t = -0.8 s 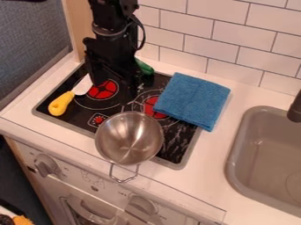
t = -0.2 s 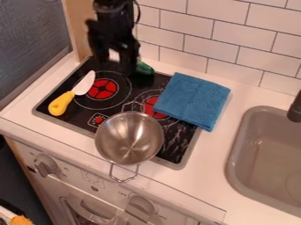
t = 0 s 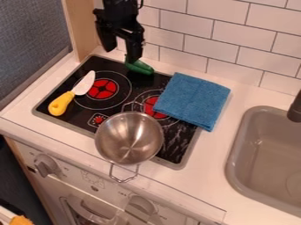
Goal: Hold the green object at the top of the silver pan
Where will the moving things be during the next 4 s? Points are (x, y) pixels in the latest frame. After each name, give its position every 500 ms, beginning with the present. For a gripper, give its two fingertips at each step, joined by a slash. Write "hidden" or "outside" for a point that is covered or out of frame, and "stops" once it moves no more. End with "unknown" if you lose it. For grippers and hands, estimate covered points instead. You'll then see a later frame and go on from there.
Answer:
green toy pepper: (139, 65) (139, 65) (136, 66) (129, 68) (123, 66) (117, 64) (112, 67) (110, 81) (107, 95)
black robot gripper: (110, 50)/(132, 62) (130, 53)/(148, 65) (138, 58)/(154, 70) (128, 65)/(143, 76) (122, 65)/(137, 77) (117, 62)/(133, 76) (113, 67)/(130, 82) (109, 81)/(131, 98) (106, 95)/(131, 115)

